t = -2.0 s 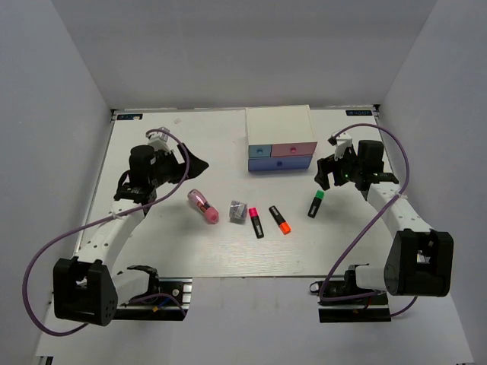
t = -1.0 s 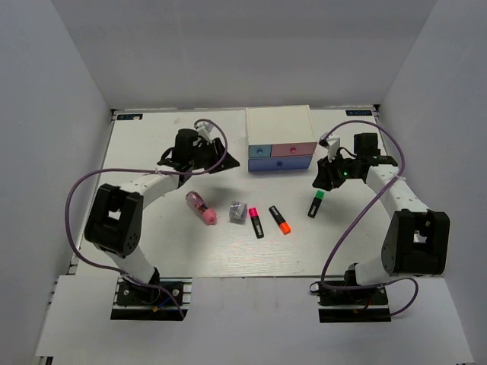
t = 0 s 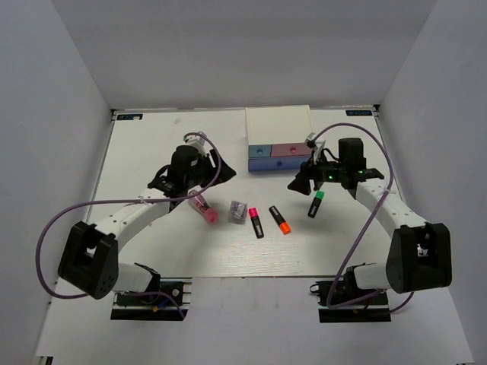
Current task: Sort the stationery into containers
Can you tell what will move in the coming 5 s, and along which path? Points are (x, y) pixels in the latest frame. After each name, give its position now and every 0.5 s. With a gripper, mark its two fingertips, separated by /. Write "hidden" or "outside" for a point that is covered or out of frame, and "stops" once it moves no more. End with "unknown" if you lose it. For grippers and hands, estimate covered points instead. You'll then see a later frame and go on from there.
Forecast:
small light blue drawer: (259, 150) (259, 150) (259, 150) (259, 150) (259, 150) (258, 148) (258, 148) (259, 153) (260, 159) stops
robot's left gripper: (221, 176)/(234, 172) (196, 190)/(211, 183) (190, 196)/(205, 188) (190, 196)/(205, 189) (188, 198)/(203, 190) (188, 199)/(203, 191) (187, 201)/(202, 193) (186, 206)/(203, 197) (186, 209)/(204, 199) (188, 217)/(205, 206) (191, 215)/(207, 205)
robot's right gripper: (287, 186)/(295, 177) (257, 172)/(272, 169) (254, 158)/(264, 161) (253, 155)/(261, 157) (254, 157)/(261, 159) (253, 152)/(260, 154) (254, 153)/(258, 153) (256, 163)/(259, 163) (256, 177)/(259, 177) (248, 186)/(265, 187) (249, 198)/(264, 194)

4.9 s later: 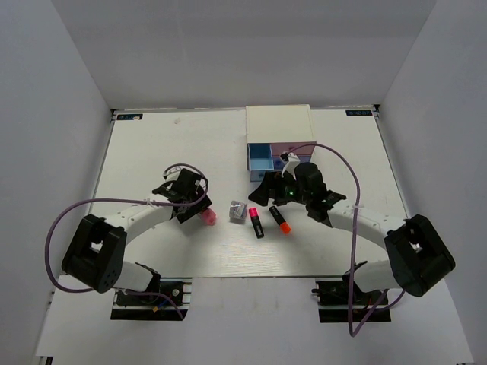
clear tube with pink cap: (202, 207) (202, 208) (201, 210) (219, 173) (242, 150) (257, 146) (257, 153) (256, 159) stops
robot's left gripper: (190, 215)/(207, 205) (194, 212)/(208, 204) (195, 212)/(206, 206) (209, 182)/(219, 179) (248, 147)/(256, 146) (258, 148)/(266, 141) (254, 167)/(263, 159) (253, 169)/(262, 161) (256, 169)/(265, 162) stops
robot's right gripper: (249, 196)/(265, 194) (250, 204)/(263, 193) (254, 219)/(260, 201) (259, 221)/(265, 201) (266, 224)/(273, 203) (270, 227)/(279, 206) (272, 226)/(281, 205) (273, 228)/(282, 207) (274, 227)/(283, 207) stops

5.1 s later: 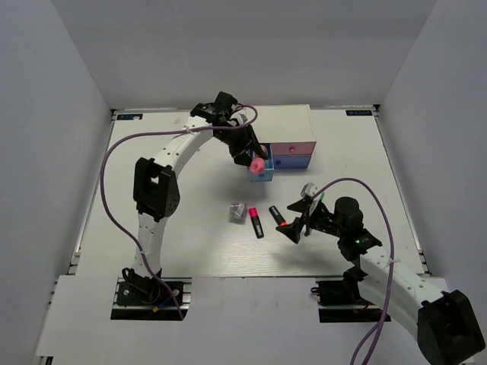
small light blue drawer: (260, 161) (260, 161) (260, 161) (260, 161) (260, 161) (260, 161) (259, 157) (258, 151) stops
robot's left gripper: (258, 167)/(267, 159) (257, 165)/(267, 157) (257, 166)/(270, 155) (255, 163)/(270, 151) (256, 143)/(256, 143) (213, 192)/(232, 184) (203, 206)/(220, 194) (207, 207)/(223, 195) (208, 204)/(225, 193) (212, 209)/(229, 197) (213, 208)/(230, 196)
robot's right gripper: (276, 226)/(286, 207) (277, 224)/(288, 206) (278, 223)/(290, 204) (278, 222)/(290, 204) (278, 223)/(284, 211) (265, 184)/(265, 184) (262, 172)/(262, 172) (262, 155)/(262, 155) (262, 153)/(262, 152) (274, 168)/(279, 163) (278, 162)/(289, 162)

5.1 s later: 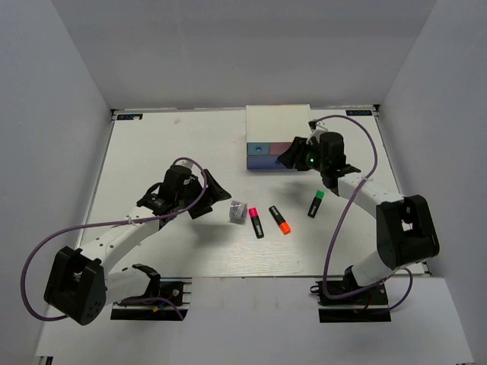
small clear box of clips: (238, 211) (238, 211) (238, 211) (238, 211) (238, 211) (238, 211) (238, 211) (241, 206) (259, 177) (285, 143) (284, 151)
robot's left gripper: (213, 208)/(230, 196) (212, 207)/(229, 195) (211, 207)/(229, 195) (213, 211)/(230, 199) (214, 209)/(233, 199) (221, 203)/(243, 197) (230, 207)/(254, 206) (234, 210)/(245, 211) (250, 181)/(263, 182) (279, 136)/(293, 136) (277, 150)/(290, 150)
robot's right gripper: (278, 158)/(289, 158) (283, 151)/(293, 153) (287, 150)/(292, 152) (288, 156)/(292, 157) (291, 169)/(295, 170) (283, 174)/(299, 177) (285, 184)/(302, 186) (287, 186)/(301, 186) (291, 193)/(301, 191) (292, 197)/(303, 194) (293, 201)/(304, 197)

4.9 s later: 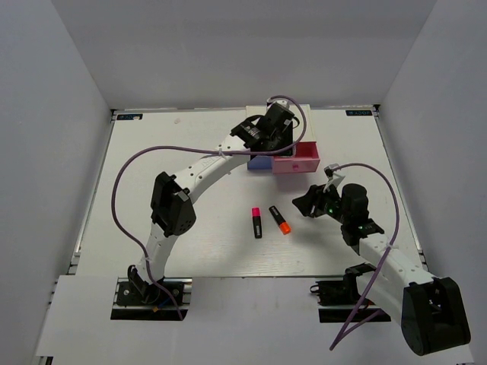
pink drawer: (295, 157) (295, 157) (295, 157) (295, 153) (295, 149) stops
robot's left gripper: (277, 151)/(290, 151) (275, 147)/(295, 146) (253, 152)/(260, 152) (220, 195)/(240, 188) (224, 199)/(244, 192) (225, 201)/(246, 194) (226, 201)/(247, 195) (226, 202)/(248, 196) (228, 205)/(250, 199) stops
robot's right gripper: (293, 200)/(304, 197) (292, 201)/(302, 197) (291, 182)/(291, 182) (291, 165)/(291, 165) (289, 155)/(289, 155) (286, 152)/(287, 151) (280, 175)/(290, 169) (282, 174)/(291, 175) (282, 170)/(288, 172) (276, 169)/(285, 171) (277, 174)/(287, 177)

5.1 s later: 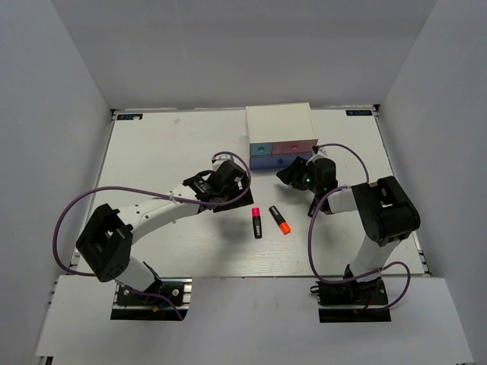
pink-capped black highlighter: (256, 223) (256, 223) (256, 223) (256, 223) (256, 223) (256, 223) (256, 223) (256, 223) (257, 220) (279, 187) hidden
robot's left gripper: (229, 206)/(251, 201) (229, 208)/(251, 203) (231, 207)/(253, 202) (232, 206)/(254, 202) (232, 207)/(254, 202) (237, 205)/(259, 201) (244, 213)/(263, 210) (249, 221)/(262, 221) (252, 219)/(259, 220) (277, 180)/(284, 182) (270, 154)/(275, 158)
robot's right gripper: (278, 173)/(287, 176) (281, 167)/(287, 171) (276, 160)/(282, 165) (277, 162)/(280, 164) (278, 167)/(281, 169) (277, 180)/(286, 185) (277, 189)/(288, 192) (282, 189)/(294, 187) (285, 197)/(304, 190) (295, 190)/(311, 185) (313, 184)/(313, 184)

